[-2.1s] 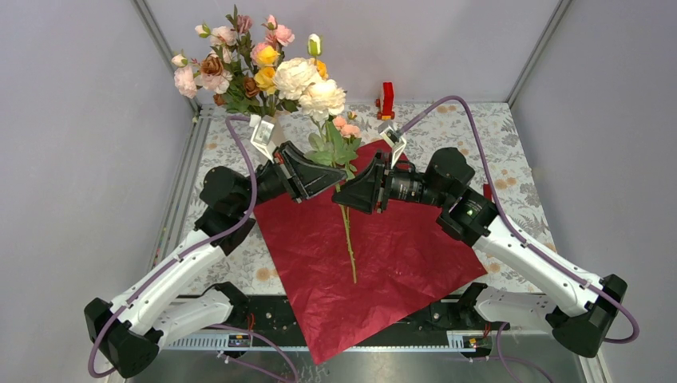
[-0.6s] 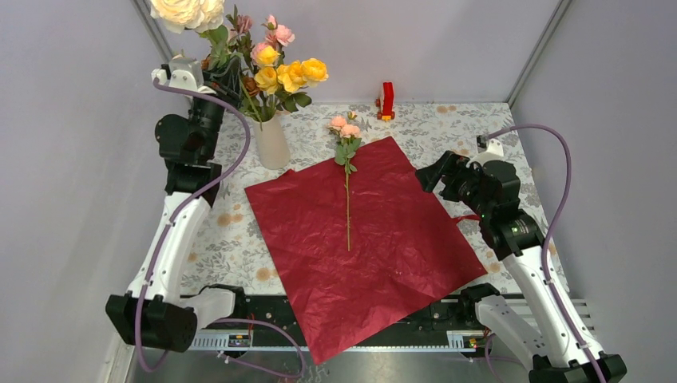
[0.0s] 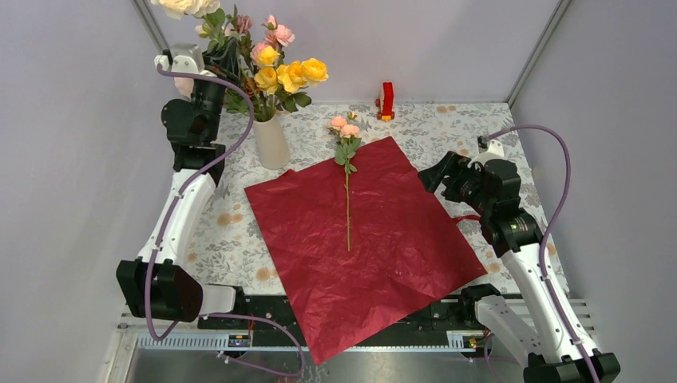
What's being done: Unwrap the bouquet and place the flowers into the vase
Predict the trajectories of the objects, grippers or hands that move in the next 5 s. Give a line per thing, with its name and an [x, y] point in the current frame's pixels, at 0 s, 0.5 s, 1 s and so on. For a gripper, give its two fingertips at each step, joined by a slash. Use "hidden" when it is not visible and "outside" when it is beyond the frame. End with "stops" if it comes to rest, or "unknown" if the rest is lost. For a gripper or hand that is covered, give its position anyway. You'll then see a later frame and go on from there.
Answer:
cream rose stem: [217, 35] [220, 47] [225, 57] [234, 62] [230, 56] [229, 54] [241, 69] [247, 79] [248, 84] [248, 89] [248, 91]
robot's left gripper: [231, 37]/[233, 37] [238, 59]/[240, 59] [244, 68]/[245, 68] [253, 69]/[255, 69] [244, 62]/[245, 62] [242, 62]/[243, 62] [250, 77]/[252, 77] [258, 90]/[260, 90] [263, 97]/[264, 97] [261, 100]/[268, 100] [248, 101]/[269, 101]
robot's right gripper: [420, 173]/[443, 179] [420, 176]/[443, 182] [420, 183]/[442, 189] stops

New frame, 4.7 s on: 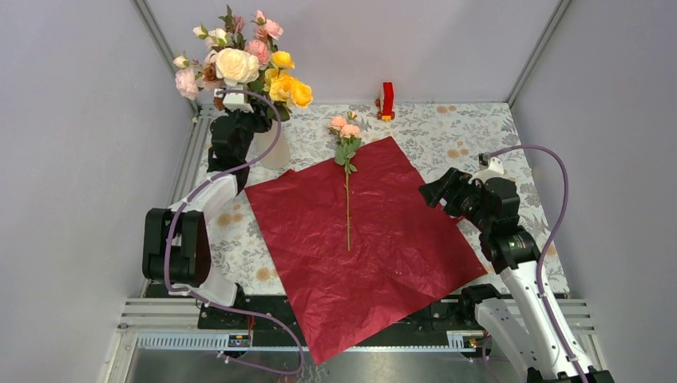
peach rose stem: [346, 169] [346, 169] [346, 169] [346, 169] [346, 169] [346, 169] [346, 170] [348, 171] [347, 154] [345, 130] [340, 111]
robot's left gripper: [258, 102]/[270, 102] [242, 103]/[267, 103] [235, 142]/[265, 136] [244, 170]/[274, 167] [249, 171]/[278, 169] [253, 173]/[280, 171] [253, 173]/[280, 171] [254, 173]/[280, 171] [263, 167]/[287, 169] [301, 166]/[316, 175] [342, 148]/[344, 169]
robot's right gripper: [421, 187]/[442, 192] [420, 191]/[441, 196] [417, 203]/[436, 205] [389, 199]/[407, 201] [343, 186]/[360, 185] [345, 197]/[358, 196] [346, 194]/[353, 193] [351, 193]/[351, 193] [362, 188]/[362, 188] [376, 165]/[376, 165] [351, 181]/[351, 181]

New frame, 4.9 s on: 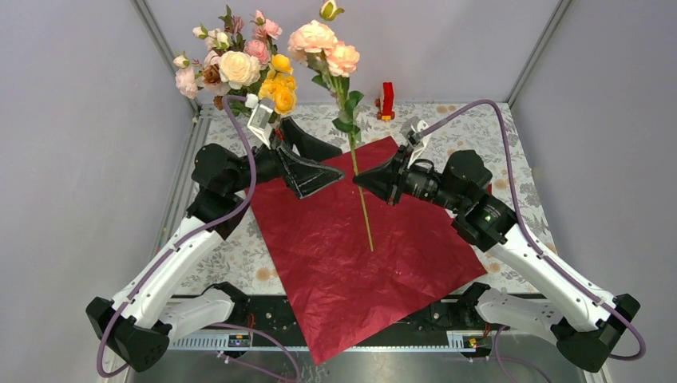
peach rose stem: [343, 109] [316, 134] [314, 136] [278, 119] [242, 101] [195, 77] [181, 60] [187, 57] [202, 65] [217, 71] [230, 78]
robot's left gripper: [342, 149]/[344, 170] [338, 145]/[341, 155] [334, 149]/[334, 150] [332, 149]/[333, 150] [272, 116]/[273, 117] [208, 84]/[210, 84] [195, 55]/[197, 55] [197, 51]/[199, 51] [216, 71]/[218, 71] [233, 78]/[234, 78] [248, 88]/[249, 88]
robot's right gripper: [354, 176]/[354, 176] [341, 202]/[341, 202] [340, 203]/[340, 203] [340, 211]/[345, 194] [356, 194]/[375, 180] [401, 175]/[424, 175] [408, 177]/[431, 178] [408, 178]/[429, 180] stops

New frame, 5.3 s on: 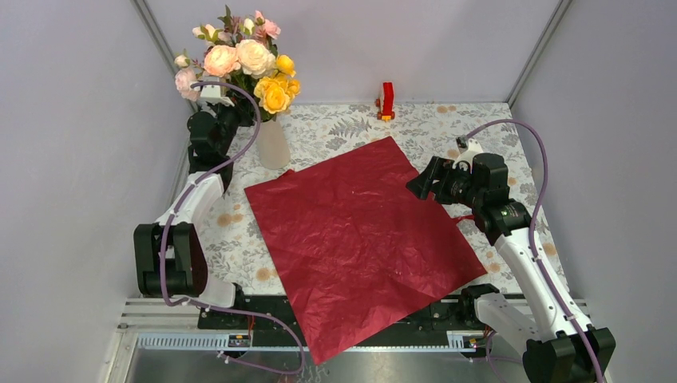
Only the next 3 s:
peach rose stem: [235, 81] [239, 85] [239, 91] [239, 96] [240, 103] stops
robot's left gripper: [253, 94]/[254, 94] [258, 96]/[260, 96] [253, 106]/[266, 107] [237, 110]/[265, 110] [225, 126]/[257, 124] [205, 148]/[237, 138] [185, 168]/[220, 156]
robot's right gripper: [407, 184]/[429, 186] [407, 185]/[429, 187] [407, 185]/[429, 188] [408, 185]/[429, 188] [409, 188]/[432, 191] [431, 180]/[457, 189] [463, 161]/[495, 169]

